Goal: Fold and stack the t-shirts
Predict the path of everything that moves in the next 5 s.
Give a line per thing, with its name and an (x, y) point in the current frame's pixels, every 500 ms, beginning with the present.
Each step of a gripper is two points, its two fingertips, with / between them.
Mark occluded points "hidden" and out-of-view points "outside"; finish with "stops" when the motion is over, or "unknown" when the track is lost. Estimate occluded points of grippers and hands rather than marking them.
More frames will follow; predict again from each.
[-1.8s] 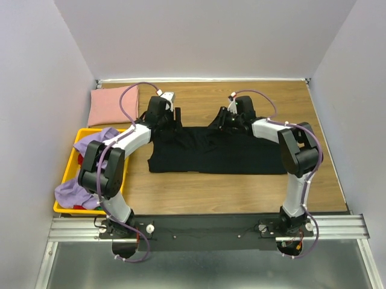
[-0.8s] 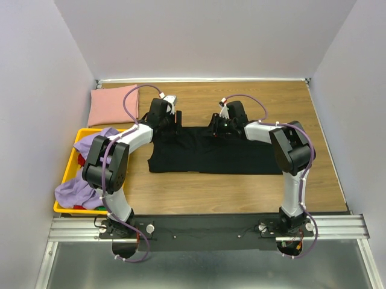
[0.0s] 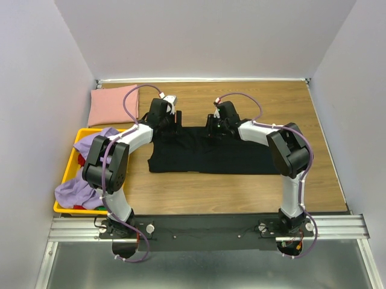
robot's left gripper: (170, 128)/(182, 129) (174, 127)/(182, 128) (179, 124)/(184, 124) (182, 121)/(182, 121) (177, 118)/(186, 121) (175, 126)/(181, 128) (180, 125)/(180, 125) (182, 117)/(182, 117) (180, 121)/(180, 121) (180, 120)/(180, 120) (183, 116)/(183, 116)
robot's right gripper: (202, 135)/(206, 136) (208, 131)/(208, 131) (208, 132)/(208, 132) (207, 132)/(207, 132) (208, 133)/(208, 133) (207, 133)/(207, 133) (207, 133)/(207, 133) (207, 134)/(207, 134) (210, 134)/(210, 134) (210, 136)/(210, 136) (210, 137)/(210, 137)

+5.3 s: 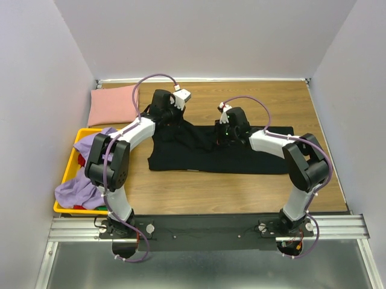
black t-shirt: (220, 148) (221, 149) (221, 149) (221, 149) (221, 149) (221, 149) (221, 149) (222, 149) (224, 148) (224, 161) (225, 162)
robot's left gripper: (183, 119)/(183, 119) (180, 125)/(180, 125) (178, 135)/(178, 135) (177, 136)/(177, 136) (170, 146)/(179, 149) (177, 145)/(178, 145) (174, 150)/(175, 150) (161, 142)/(170, 140) (160, 152)/(167, 151) (159, 128)/(168, 128) (110, 109)/(132, 103)
robot's right gripper: (210, 139)/(211, 139) (211, 141)/(211, 141) (208, 146)/(209, 145) (205, 147)/(207, 146) (204, 157)/(207, 155) (199, 151)/(202, 150) (200, 161)/(203, 162) (215, 148)/(222, 147) (234, 163)/(244, 163) (218, 179)/(228, 178) (182, 142)/(191, 139)

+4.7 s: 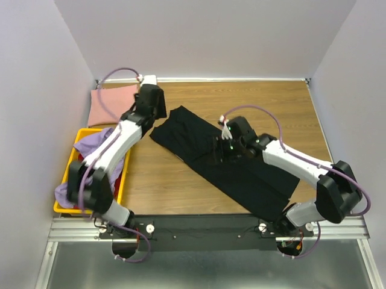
black t-shirt: (224, 161) (225, 163) (231, 149) (235, 143) (236, 142) (232, 143) (227, 144) stops
robot's left gripper: (147, 111)/(161, 110) (115, 126)/(135, 122) (128, 133)/(148, 131) (130, 133)/(150, 132) (131, 132)/(150, 131) (134, 133)/(153, 133) (135, 134)/(154, 133) (137, 134)/(155, 134) (139, 135)/(157, 135) (148, 137)/(165, 137) (187, 178)/(203, 179)
robot's right gripper: (207, 163)/(218, 162) (176, 145)/(184, 142) (189, 115)/(197, 115) (205, 109)/(214, 109) (220, 171)/(228, 170) (208, 189)/(216, 188) (198, 189)/(201, 188) (207, 196)/(207, 196) (205, 201)/(205, 201) (207, 197)/(210, 196) (242, 178)/(251, 179)

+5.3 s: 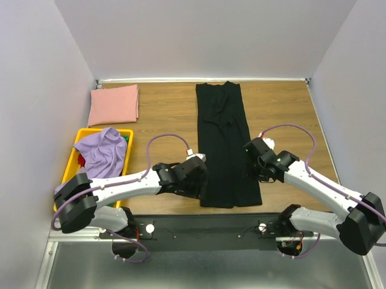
robot's left gripper: (192, 195)/(206, 198) (196, 200)/(205, 202) (204, 202)/(204, 202) (186, 193)/(186, 193) (181, 192)/(189, 193) (180, 192)/(188, 193) (180, 192)/(188, 193) (180, 193)/(187, 194) (182, 193)/(186, 194) (184, 197)/(187, 198) (185, 198)/(185, 198)
robot's right gripper: (245, 174)/(256, 177) (246, 176)/(257, 178) (247, 177)/(258, 180) (244, 186)/(255, 189) (240, 198)/(248, 201) (239, 203)/(246, 205) (239, 204)/(243, 206) stops

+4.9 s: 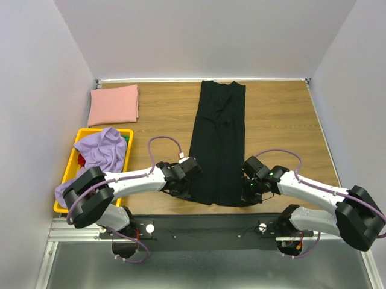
black t-shirt: (219, 144) (218, 146) (213, 153) (213, 135) (213, 130) (212, 127) (212, 126) (212, 126) (212, 126) (212, 126) (210, 130)
robot's left gripper: (184, 198)/(185, 198) (186, 200)/(186, 200) (189, 210)/(189, 210) (188, 157)/(188, 157) (188, 136)/(188, 136) (186, 130)/(186, 130) (186, 127)/(186, 127) (181, 128)/(191, 128) (195, 142)/(201, 143) (193, 156)/(199, 157) (191, 161)/(197, 162)
robot's right gripper: (241, 205)/(241, 205) (241, 205)/(241, 205) (241, 201)/(241, 201) (242, 159)/(242, 159) (241, 141)/(241, 141) (240, 135)/(240, 135) (238, 131)/(238, 131) (234, 131)/(238, 131) (221, 137)/(226, 136) (222, 129)/(225, 129) (221, 125)/(225, 126)

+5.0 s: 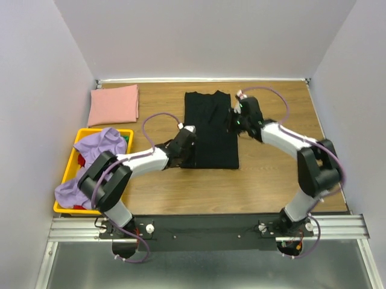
robot's left gripper: (190, 162)/(196, 162) (194, 159)/(199, 159) (182, 165)/(186, 163) (195, 134)/(198, 133) (192, 131)/(194, 129) (190, 129)/(193, 128) (193, 167)/(196, 166) (181, 159)/(184, 157) (165, 143)/(170, 141) (165, 151)/(174, 149) (178, 162)/(189, 163)
robot's right gripper: (220, 129)/(224, 129) (224, 156)/(226, 157) (232, 160)/(233, 163) (225, 130)/(226, 134) (228, 124)/(229, 129) (232, 128)/(233, 134) (231, 157)/(233, 162) (223, 149)/(226, 152) (197, 164)/(201, 167) (202, 158)/(207, 160) (234, 162)/(245, 164)

